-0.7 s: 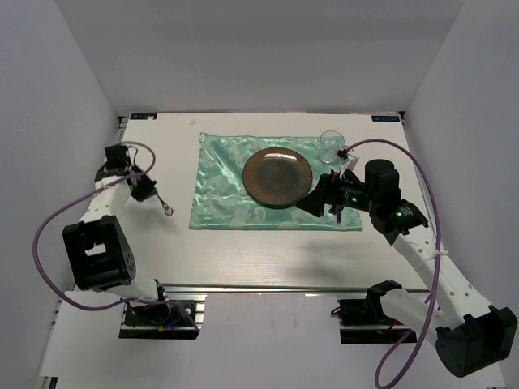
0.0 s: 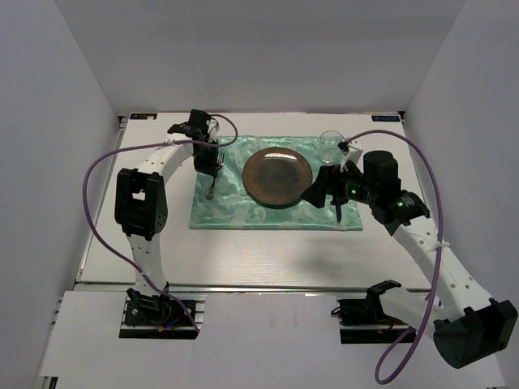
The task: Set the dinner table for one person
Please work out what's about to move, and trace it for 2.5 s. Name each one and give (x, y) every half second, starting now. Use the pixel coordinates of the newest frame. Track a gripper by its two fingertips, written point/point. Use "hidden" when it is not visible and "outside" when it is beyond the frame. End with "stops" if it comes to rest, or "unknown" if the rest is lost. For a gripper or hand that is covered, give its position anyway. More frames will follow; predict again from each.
ornate metal fork: (216, 174) (219, 190) stops
robot's left gripper: (216, 175)/(216, 175) (219, 191)/(219, 191) (219, 190)/(219, 190) (218, 188)/(218, 188) (213, 189)/(221, 188) (149, 168)/(177, 156)
robot's right gripper: (302, 195)/(321, 189) (303, 200)/(322, 195) (303, 202)/(322, 197) (303, 202)/(322, 197) (304, 203)/(323, 197) (345, 183)/(374, 182)

